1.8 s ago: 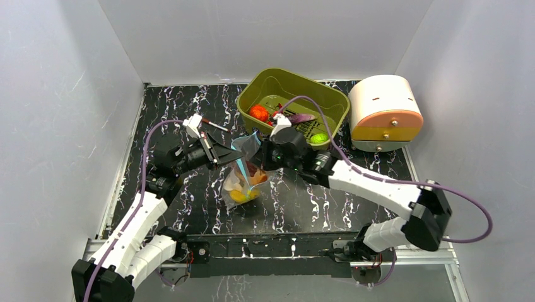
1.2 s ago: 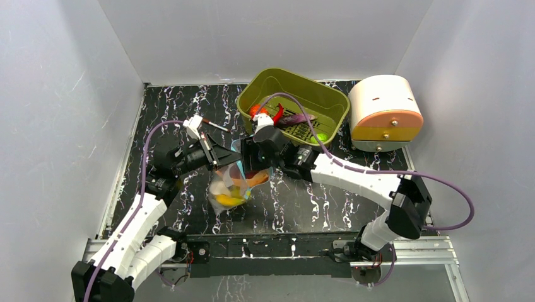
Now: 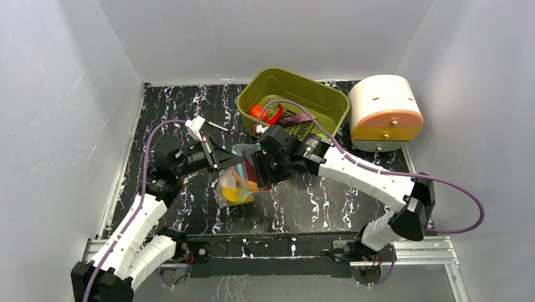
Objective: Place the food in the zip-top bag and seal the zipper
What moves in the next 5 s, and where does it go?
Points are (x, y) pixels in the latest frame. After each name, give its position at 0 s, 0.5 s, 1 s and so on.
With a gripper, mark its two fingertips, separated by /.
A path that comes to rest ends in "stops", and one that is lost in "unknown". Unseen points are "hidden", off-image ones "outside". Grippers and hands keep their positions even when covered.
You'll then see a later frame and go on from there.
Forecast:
clear zip-top bag with blue zipper: (241, 177) (245, 179) (242, 181) (240, 178) (245, 164) (243, 161) (242, 175) (244, 182) (245, 182) (244, 182) (235, 181)
yellow bananas: (236, 196) (241, 200) (238, 199) (233, 196) (238, 181) (236, 177) (236, 194) (238, 204) (238, 203) (236, 202) (224, 199)
dark red and orange meat slice: (252, 177) (255, 177) (251, 177) (250, 177) (254, 165) (250, 164) (250, 175) (253, 181) (254, 180) (253, 180) (247, 181)
robot's right gripper: (259, 186)/(268, 182) (260, 174)/(269, 171) (262, 181)/(275, 177) (262, 185)/(262, 185) (267, 171)/(268, 171) (251, 175)/(251, 175) (243, 171)/(257, 169) (276, 174)/(283, 174) (278, 173)/(282, 174) (270, 179)/(274, 179) (262, 170)/(275, 170)

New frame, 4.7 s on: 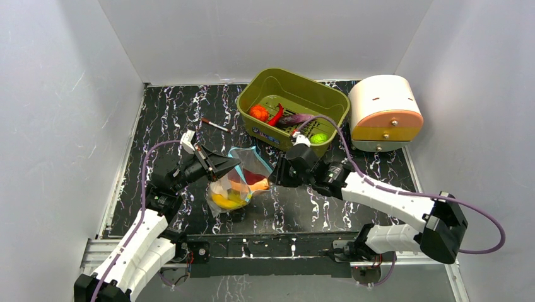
purple eggplant: (296, 120) (296, 120) hidden (296, 120) (296, 120) (296, 119) (297, 118) (291, 113) (285, 102) (279, 106) (268, 133)
robot's left gripper: (240, 161)/(240, 161) (239, 164)/(239, 164) (239, 167)/(239, 167) (230, 171)/(230, 171) (225, 177)/(225, 177) (225, 177)/(225, 177) (225, 178)/(225, 178) (224, 178)/(224, 178) (219, 172)/(219, 172) (222, 167)/(222, 167) (226, 163)/(226, 163)
robot's right gripper: (269, 179)/(274, 179) (262, 168)/(275, 168) (271, 120)/(286, 117) (284, 103)/(297, 100) (290, 111)/(305, 106) (292, 117)/(302, 108) (293, 124)/(297, 118) (291, 122)/(294, 117) (286, 107)/(291, 102) (269, 100)/(277, 96) (270, 135)/(277, 133)

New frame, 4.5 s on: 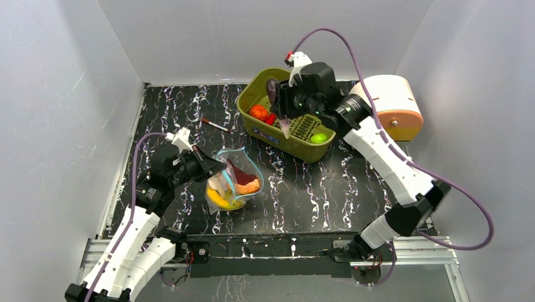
purple eggplant: (278, 107) (267, 136) (256, 166) (249, 181) (242, 177) (238, 181) (235, 187) (233, 187) (235, 190) stops
robot's left gripper: (225, 165)/(225, 165) (226, 163)/(226, 163) (229, 162)/(229, 162) (231, 164)/(231, 164) (232, 166)/(232, 166) (232, 168)/(232, 168) (230, 169)/(230, 169) (228, 169)/(228, 169) (225, 176)/(225, 176) (220, 183)/(220, 183) (219, 184)/(219, 184)
robot's right gripper: (271, 109)/(280, 106) (262, 160)/(269, 158) (248, 184)/(254, 181) (244, 184)/(252, 182) (235, 177)/(246, 174) (238, 175)/(247, 173) (248, 150)/(257, 147) (274, 116)/(284, 112) (291, 110)/(301, 106) (297, 112)/(306, 108) (292, 120)/(300, 115)

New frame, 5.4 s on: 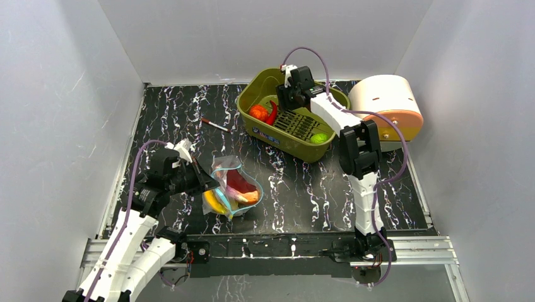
clear zip-top bag with blue zipper: (232, 187) (231, 188) (230, 189) (224, 186) (221, 183) (229, 181) (227, 181) (227, 182) (228, 183) (229, 186) (230, 188)
purple eggplant: (232, 193) (231, 194) (230, 194) (225, 193) (222, 190) (229, 185) (227, 186) stops
red chili pepper: (273, 113) (274, 114) (275, 114) (285, 103) (295, 97) (295, 136) (276, 180) (259, 185) (246, 183) (240, 177) (236, 177)
yellow bananas: (216, 203) (215, 203) (214, 204) (210, 201) (206, 198) (218, 200) (213, 199) (214, 199) (216, 199) (219, 203) (221, 205)
dark red and orange meat slice: (242, 187) (241, 188) (240, 189) (234, 185) (229, 181) (237, 177) (237, 178) (236, 180) (238, 181) (242, 181) (244, 182)
robot's left gripper: (219, 184)/(219, 184) (217, 184)/(217, 184) (215, 186)/(215, 186) (212, 181)/(212, 181) (210, 172)/(210, 172) (215, 162)/(215, 162) (218, 161)/(218, 161) (220, 162)/(220, 162) (221, 164)/(221, 164) stops
robot's right gripper: (280, 107)/(288, 104) (270, 106)/(276, 107) (276, 110)/(278, 110) (277, 109)/(280, 110) (286, 89)/(289, 89) (287, 104)/(290, 103) (281, 150)/(284, 150) (260, 184)/(263, 183) (245, 183)/(248, 182) (236, 175)/(239, 175) (231, 168)/(237, 167)

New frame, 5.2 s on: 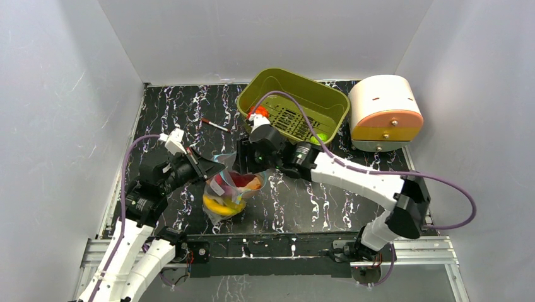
clear zip-top bag with blue zipper: (231, 188) (232, 185) (234, 186) (236, 184) (236, 180) (242, 179) (257, 197) (257, 203) (253, 206) (255, 210) (255, 211)
purple eggplant: (225, 187) (227, 187) (229, 186) (230, 185) (231, 182) (237, 182) (253, 196) (257, 205) (254, 209) (257, 211) (259, 212)
red chili pepper: (235, 179) (236, 179) (238, 179) (238, 177) (238, 175) (240, 172) hidden hidden hidden hidden (267, 207)
yellow bananas: (222, 205) (223, 205) (224, 204) (226, 203) (224, 200) (224, 195) (237, 204) (237, 213) (235, 218) stops
dark red and orange meat slice: (245, 182) (245, 182) (243, 183) (242, 181) (242, 180) (248, 184) (270, 207) (272, 210) (269, 213) (272, 214) (274, 214)
robot's left gripper: (224, 166)/(224, 166) (225, 165)/(225, 165) (228, 166)/(228, 166) (230, 167)/(230, 167) (214, 153)/(225, 158) (215, 167)/(221, 178) (220, 173)/(226, 187) (231, 177)/(233, 189) (236, 177)/(236, 187) (235, 185)/(235, 193) (235, 190)/(235, 190)
robot's right gripper: (234, 167)/(245, 164) (247, 185)/(254, 179) (251, 205)/(250, 188) (246, 200)/(246, 200) (242, 190)/(242, 190) (238, 173)/(238, 173) (244, 182)/(244, 182) (248, 190)/(248, 190) (245, 196)/(245, 196) (242, 198)/(242, 198) (241, 200)/(240, 194)

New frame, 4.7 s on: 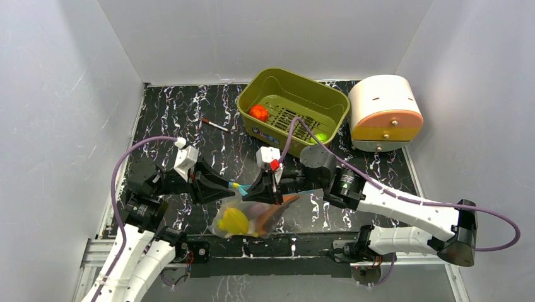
clear zip-top bag with blue zipper: (255, 210) (255, 211) (255, 211) (255, 211) (255, 211) (251, 207) (255, 211) (261, 219) (263, 215) stops
purple eggplant: (257, 211) (260, 213) (260, 212) (259, 211) (259, 210) (255, 207) (258, 214) (263, 225) (262, 220) stops
red chili pepper: hidden (267, 207) (267, 205) (266, 205) (266, 204) (263, 202) (268, 210) (275, 222) (273, 213) stops
yellow bananas: (234, 221) (233, 222) (233, 222) (233, 222) (233, 222) (228, 215) (234, 219) (243, 228) (240, 222) stops
dark red and orange meat slice: (272, 214) (276, 214) (276, 213) (276, 213) (276, 213) (273, 210) (278, 215) (284, 224) (286, 219) stops
robot's left gripper: (235, 187)/(235, 192) (235, 190)/(235, 190) (235, 188)/(235, 188) (235, 188)/(235, 188) (234, 188)/(234, 188) (230, 185)/(230, 185) (232, 177)/(234, 185) (227, 181)/(231, 199) (233, 192)/(233, 198) stops
robot's right gripper: (242, 198)/(242, 198) (242, 199)/(242, 192) (240, 181)/(241, 173) (234, 187)/(235, 180) (232, 187)/(232, 187) (244, 188)/(244, 188) (253, 193)/(253, 193) (239, 201)/(239, 200) (239, 198)/(239, 197) (236, 198)/(236, 198) (266, 187)/(271, 176)

